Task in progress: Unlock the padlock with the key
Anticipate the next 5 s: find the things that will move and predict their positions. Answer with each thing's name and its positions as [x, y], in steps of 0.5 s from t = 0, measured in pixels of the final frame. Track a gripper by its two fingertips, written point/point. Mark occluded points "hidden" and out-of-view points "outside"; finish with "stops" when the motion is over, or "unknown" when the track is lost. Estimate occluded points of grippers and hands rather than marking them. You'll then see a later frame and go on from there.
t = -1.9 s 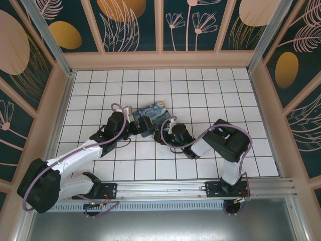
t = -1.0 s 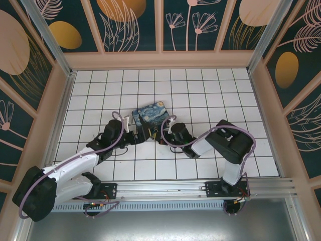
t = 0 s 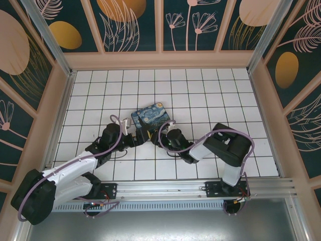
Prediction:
Starry Night tin box: [151, 120] [151, 120] [151, 120] [150, 119] [150, 119] [148, 121] [145, 122] [144, 122] [146, 120] stops
robot's left gripper: [138, 138]/[149, 134] [138, 138]/[149, 134] [138, 138]/[149, 134] [138, 137]/[149, 134] [139, 137]/[149, 134] [140, 144]/[147, 142] [142, 145]/[147, 144] [144, 144]/[148, 143] [146, 141]/[150, 141] [146, 139]/[150, 138] [146, 138]/[150, 137]

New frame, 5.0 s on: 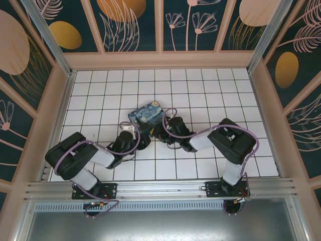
Starry Night tin box: [147, 119] [148, 119] [147, 119] [148, 119] [148, 119] [148, 119] [147, 119] [147, 119] [146, 119] [144, 120] [140, 119]
small blue padlock: [150, 133] [150, 134] [150, 134] [150, 134] [150, 135] [150, 134] [149, 134] [149, 133] [148, 133] [145, 134] [142, 134]
small silver key: [149, 139] [149, 139] [150, 139] [150, 140] [150, 140] [150, 140] [150, 140] [150, 139] [148, 139] [145, 140] [142, 141]
robot's left gripper: [146, 138]/[150, 137] [148, 137]/[149, 136] [147, 136]/[148, 136] [147, 136]/[148, 136] [146, 131]/[147, 131] [141, 129]/[147, 128] [141, 130]/[147, 129] [141, 130]/[147, 128] [140, 130]/[147, 128] [138, 138]/[146, 138] [140, 141]/[146, 142]
robot's right gripper: [152, 133]/[153, 134] [152, 133]/[153, 134] [153, 134]/[153, 135] [148, 138]/[150, 139] [152, 140]/[156, 143] [152, 139]/[158, 141] [146, 135]/[153, 136] [147, 133]/[151, 134] [148, 132]/[149, 133] [147, 134]/[148, 134] [145, 135]/[146, 136]

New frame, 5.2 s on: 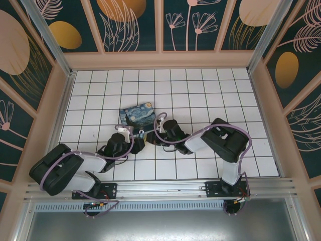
robot's left gripper: [139, 141]/[145, 141] [136, 136]/[143, 135] [124, 118]/[136, 115] [124, 122]/[136, 118] [125, 122]/[137, 117] [125, 121]/[137, 116] [126, 121]/[138, 116] [127, 122]/[139, 117] [132, 131]/[138, 129] [132, 141]/[136, 138] [135, 137]/[138, 136]
robot's right gripper: [145, 137]/[147, 137] [149, 142]/[149, 142] [148, 137]/[152, 138] [142, 133]/[147, 133] [139, 135]/[145, 133] [136, 135]/[142, 132] [139, 133]/[142, 132] [139, 134]/[140, 134] [140, 133]/[141, 133] [139, 131]/[139, 132] [138, 131]/[139, 131]

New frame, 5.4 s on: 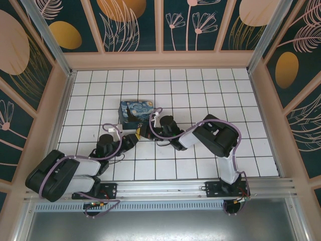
Starry Night tin box: [136, 115] [138, 113] [139, 111] [140, 108] [141, 115] [141, 120] [141, 123] stops
small blue padlock: [139, 128] [140, 126] [140, 125] [141, 123] [146, 130] [149, 135] [149, 137] [149, 137] [148, 137] stops
small silver key: [138, 136] [138, 134] [139, 132] [139, 130] [146, 137] [149, 142] [149, 144] [149, 144] [148, 144] [148, 144] [145, 143]
robot's left gripper: [137, 137]/[139, 136] [139, 136]/[140, 135] [140, 134]/[140, 134] [138, 131]/[139, 131] [131, 133]/[140, 133] [133, 119]/[147, 118] [129, 121]/[143, 120] [128, 122]/[143, 121] [127, 124]/[142, 123] [122, 126]/[138, 126] [119, 125]/[136, 125]
robot's right gripper: [138, 131]/[138, 131] [138, 131]/[138, 131] [139, 130]/[139, 130] [140, 126]/[140, 127] [141, 128]/[142, 129] [147, 137]/[148, 137] [149, 139]/[151, 139] [150, 139]/[152, 140] [151, 140]/[151, 140] [149, 139]/[151, 140] [145, 137]/[148, 138]

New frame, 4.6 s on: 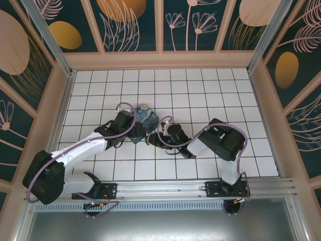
Starry Night tin box: [141, 124] [141, 123] [141, 122] [141, 121] [142, 120] [144, 118] stops
small blue padlock: [147, 137] [146, 136] [145, 136] [145, 135] [146, 134] [152, 129] [161, 125] [171, 123] [179, 125] stops
small silver key: [147, 144] [145, 143] [144, 142] [143, 142] [143, 139] [148, 134] [156, 129] [165, 126] [172, 129] stops
robot's left gripper: [122, 126]/[138, 126] [119, 124]/[136, 125] [117, 126]/[135, 126] [118, 122]/[135, 122] [120, 121]/[137, 120] [124, 119]/[140, 118] [126, 118]/[143, 118] [125, 117]/[143, 117] [115, 102]/[134, 100] [86, 106]/[105, 101] [84, 117]/[102, 112]
robot's right gripper: [148, 139]/[150, 139] [145, 137]/[148, 138] [145, 136]/[145, 136] [146, 136]/[146, 136] [149, 134]/[149, 134] [156, 128]/[156, 128] [163, 122]/[163, 122] [173, 121]/[173, 121] [188, 112]/[200, 122] [228, 98]/[244, 108] [219, 111]/[235, 115]

